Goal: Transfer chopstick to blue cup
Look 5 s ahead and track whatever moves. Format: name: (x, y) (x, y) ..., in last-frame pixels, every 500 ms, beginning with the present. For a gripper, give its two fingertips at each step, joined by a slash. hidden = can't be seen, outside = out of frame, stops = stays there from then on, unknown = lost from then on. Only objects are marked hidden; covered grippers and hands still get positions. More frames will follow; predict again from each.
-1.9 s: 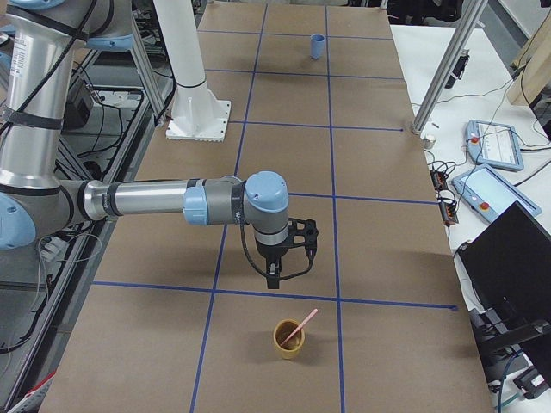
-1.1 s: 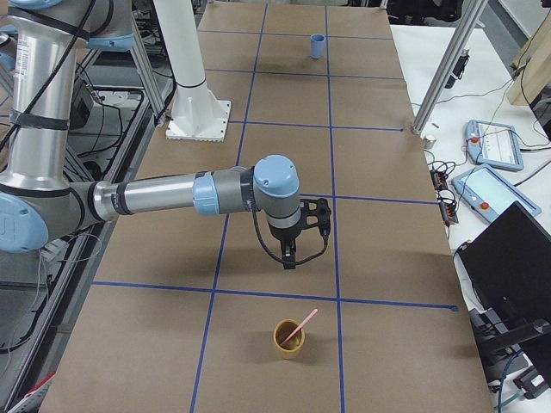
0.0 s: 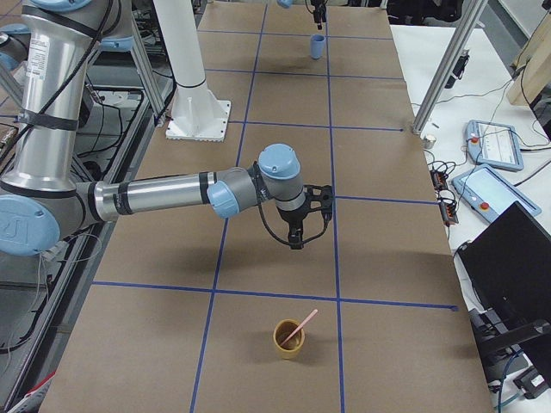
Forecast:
blue cup: (317, 46) (319, 48) (322, 49) (325, 57) (320, 85) (308, 103) (301, 110) (296, 112) (290, 115) stops
robot's left gripper: (324, 25)/(320, 32) (323, 36)/(320, 44) (322, 47)/(321, 49) (331, 52)/(330, 53) (320, 87)/(320, 87) (307, 105)/(307, 105) (300, 106)/(300, 107) (291, 111)/(291, 112) (293, 106)/(290, 113) (307, 81)/(301, 91) (328, 43)/(320, 52)
robot's right gripper: (302, 219)/(301, 246) (302, 220)/(301, 247) (303, 220)/(301, 247) (303, 220)/(301, 246) (303, 220)/(301, 246) (302, 220)/(301, 247) (302, 221)/(301, 248) (302, 222)/(301, 249) (303, 222)/(301, 249) (303, 222)/(301, 249) (298, 235)/(297, 263)

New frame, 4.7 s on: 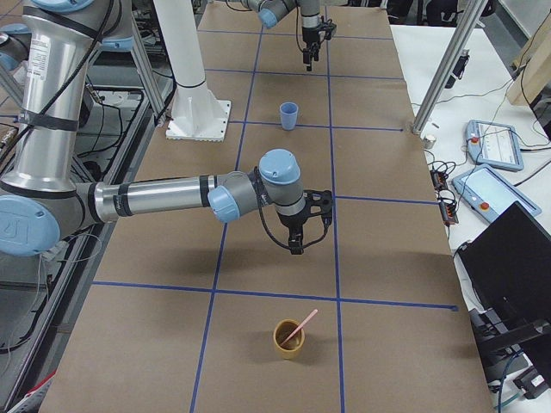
pink chopstick: (298, 329) (298, 329) (298, 329) (298, 329) (298, 329) (298, 329) (300, 326) (305, 313) (316, 276) (328, 240) (335, 197)
robot's left gripper: (316, 64)/(309, 73) (338, 24)/(328, 32) outside/(332, 6) outside/(326, 5) outside/(324, 6) outside/(323, 6) outside/(323, 7) outside/(323, 7) outside/(321, 7) outside outside
robot's right gripper: (302, 225)/(301, 252) (292, 252)/(293, 282) (282, 289)/(287, 321) (304, 313)/(311, 345) (308, 313)/(313, 335) (309, 311)/(313, 328) (314, 311)/(315, 314) (319, 311)/(320, 315) (329, 294)/(330, 297) (342, 254)/(343, 258) (348, 191)/(348, 194)

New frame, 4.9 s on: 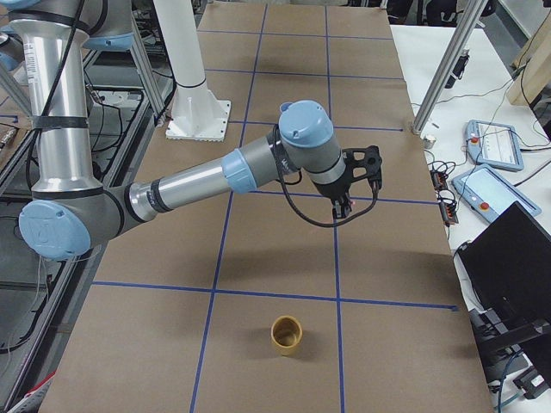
pink chopstick: (336, 213) (332, 153) (323, 109) (312, 97) (303, 98) (299, 105) stops
robot's right gripper: (348, 211)/(348, 214) (348, 142)/(348, 145) (339, 103)/(338, 105) (325, 85)/(324, 86) (311, 89)/(309, 90) (304, 95)/(303, 96) (307, 95)/(302, 98) (322, 87)/(310, 97) (350, 115)/(341, 129) (353, 169)/(352, 188) (328, 234)/(331, 260)

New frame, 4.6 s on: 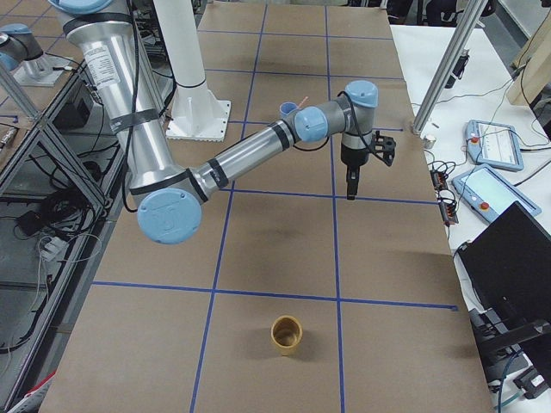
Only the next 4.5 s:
robot's right gripper: (351, 180)/(350, 200) (321, 244)/(324, 271) (298, 270)/(298, 302) (284, 283)/(282, 315) (278, 285)/(275, 317) (276, 283)/(273, 315) stops

